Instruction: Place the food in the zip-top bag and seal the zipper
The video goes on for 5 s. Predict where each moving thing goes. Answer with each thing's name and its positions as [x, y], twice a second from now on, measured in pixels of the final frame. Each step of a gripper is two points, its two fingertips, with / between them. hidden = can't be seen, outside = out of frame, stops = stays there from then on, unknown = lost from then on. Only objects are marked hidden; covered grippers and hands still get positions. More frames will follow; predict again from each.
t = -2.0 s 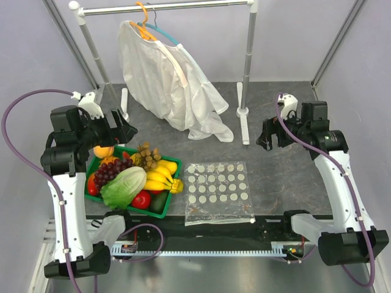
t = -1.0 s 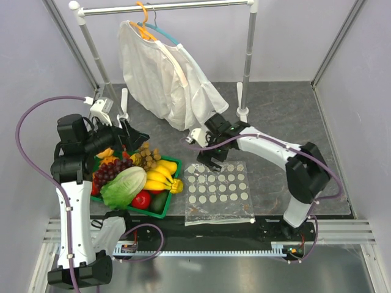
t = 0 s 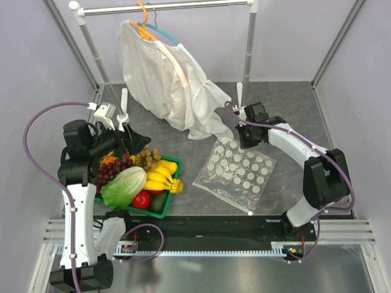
clear dotted zip-top bag: [235, 175] [239, 163] [239, 164] [239, 164] [240, 164] [240, 163] [241, 157] [231, 156] [226, 159] [221, 160] [216, 156]
robot's left gripper: [134, 135]/[150, 138] [132, 134]/[148, 135] [129, 135]/[146, 136] [127, 137]/[144, 137] [126, 138]/[144, 138] [127, 142]/[145, 142] [132, 144]/[148, 145] [166, 163]/[176, 166] [184, 164]/[195, 163] [198, 158]/[198, 158] [206, 157]/[206, 157]
robot's right gripper: [242, 147]/[242, 147] [256, 146]/[261, 148] [255, 141]/[269, 142] [221, 174]/[230, 167] [212, 171]/[219, 166] [214, 171]/[217, 169] [218, 159]/[218, 159] [215, 158]/[215, 158] [206, 157]/[206, 157] [208, 156]/[208, 156] [214, 156]/[218, 155]

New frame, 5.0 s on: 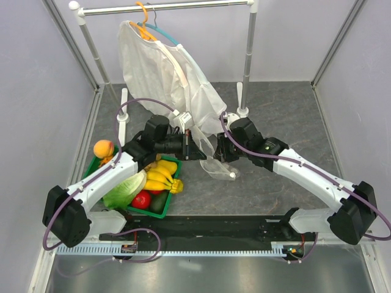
clear dotted zip-top bag: [216, 156] [218, 162] [221, 165] [223, 164] [224, 160] [224, 158] [224, 158] [225, 159] [225, 158] [229, 159] [222, 162]
orange peach: [104, 149] [104, 149] [104, 149] hidden hidden [104, 149] [104, 149] [104, 149] [103, 149] [99, 138] [166, 128]
robot's left gripper: [206, 157]/[206, 157] [206, 158]/[206, 158] [192, 159]/[192, 159] [184, 162]/[184, 162] [166, 143]/[179, 149] [87, 126]/[107, 122] [88, 133]/[106, 135] [97, 143]/[113, 147] [99, 148]/[114, 153] [95, 137]/[110, 142] [160, 117]/[170, 129]
robot's right gripper: [214, 156]/[218, 155] [206, 158]/[211, 155] [220, 155]/[220, 155] [233, 155]/[233, 155] [226, 153]/[226, 153] [223, 153]/[223, 153] [223, 153]/[223, 153] [223, 154]/[223, 154] [222, 155]/[222, 155] [223, 156]/[223, 156] [218, 156]/[218, 156]

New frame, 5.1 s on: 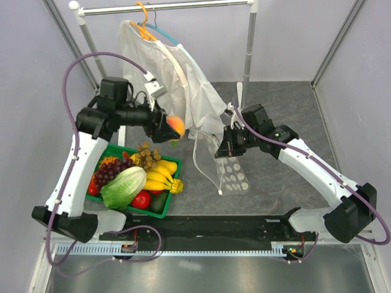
clear dotted zip-top bag: [221, 162] [217, 166] [224, 174] [212, 167] [210, 165] stops
orange peach: [174, 127] [206, 163] [204, 161] [221, 175] [215, 177] stops
robot's left gripper: [172, 122]/[180, 135] [206, 157]/[211, 170] [197, 155]/[207, 169] [169, 137]/[180, 149] [135, 144]/[150, 155] [99, 139]/[116, 150] [108, 151]/[117, 164] [110, 156]/[118, 169] [104, 148]/[115, 164] [109, 160]/[118, 175] [111, 167]/[118, 179]

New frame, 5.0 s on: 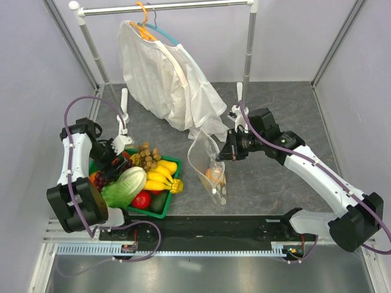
dark red grape bunch: [111, 173] [112, 173] [112, 173] [112, 174] [113, 173] [113, 169] [112, 149] [141, 129] [203, 131] [212, 153] [210, 159]
robot's left gripper: [111, 167]/[118, 179] [113, 169]/[117, 175] [112, 169]/[115, 172] [115, 168]/[122, 179] [117, 173]/[118, 174] [115, 170]/[115, 170] [109, 146]/[109, 146] [138, 126]/[138, 126] [202, 126]/[202, 126] [212, 150]/[212, 150] [205, 142]/[207, 156]

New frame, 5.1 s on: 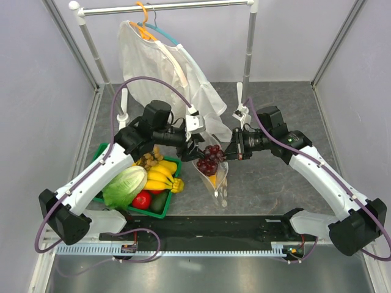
clear dotted zip-top bag: [213, 168] [208, 175] [210, 175] [213, 176] [214, 179] stops
dark red grape bunch: [210, 159] [202, 180] [204, 180] [205, 183] [208, 189] stops
robot's left gripper: [205, 142]/[207, 156] [193, 151]/[194, 170] [197, 169]/[192, 189] [198, 173]/[198, 173] [177, 156]/[183, 173] [107, 142]/[128, 145] [75, 170]/[93, 169] [84, 188]/[95, 188] [81, 187]/[94, 187] [89, 188]/[101, 188] [90, 186]/[103, 185]
robot's right gripper: [219, 160]/[219, 160] [220, 160]/[220, 160] [220, 160]/[220, 160] [227, 164]/[227, 164] [230, 161]/[230, 161] [231, 159]/[231, 159] stops

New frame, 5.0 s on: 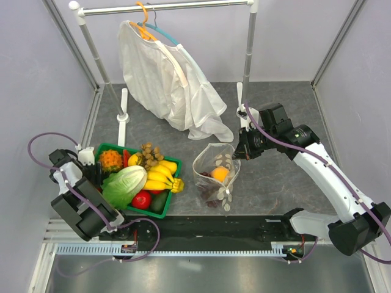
red-orange mango: [95, 184] hidden [86, 156] [174, 129] [217, 152] [221, 179] [223, 184] stops
tan longan bunch: [150, 156] [150, 156] [150, 156] [150, 156] [150, 156] hidden [150, 156] [149, 156] [147, 157] [147, 157] [147, 137]
robot's left gripper: [90, 186]/[103, 185] [81, 182]/[94, 181] [80, 157]/[93, 158] [170, 130]/[177, 141] [215, 150]/[219, 161] [207, 161]/[216, 176] [155, 124]/[170, 136] [136, 152]/[153, 160] [139, 154]/[153, 161] [144, 154]/[146, 155] [138, 136]/[141, 137]

